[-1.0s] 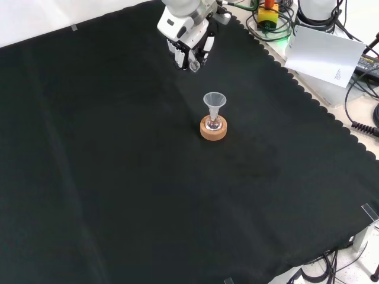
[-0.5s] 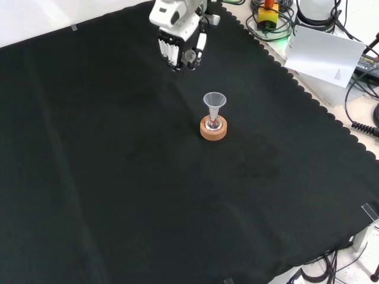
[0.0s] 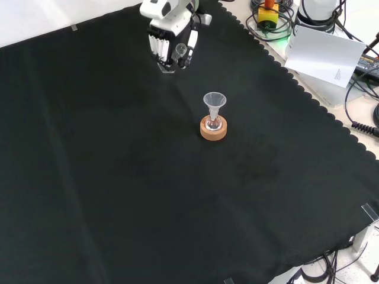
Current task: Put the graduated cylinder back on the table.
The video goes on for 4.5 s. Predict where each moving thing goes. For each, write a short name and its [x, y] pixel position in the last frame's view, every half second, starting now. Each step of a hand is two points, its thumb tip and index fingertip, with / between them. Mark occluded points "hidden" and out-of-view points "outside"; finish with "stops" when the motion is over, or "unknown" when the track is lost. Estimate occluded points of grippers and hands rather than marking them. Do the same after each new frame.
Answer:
clear graduated cylinder: [174, 58] [161, 86] [151, 100] [140, 114] [133, 121] [129, 121] [128, 120] stops
white five-fingered robot hand: [182, 65]/[169, 64] [169, 92]/[155, 91] [158, 107]/[143, 105] [147, 121]/[132, 119] [140, 128]/[124, 126] [135, 129]/[121, 128] [134, 128]/[120, 129] [135, 121]/[114, 123] [137, 109]/[106, 111] [138, 98]/[98, 100]

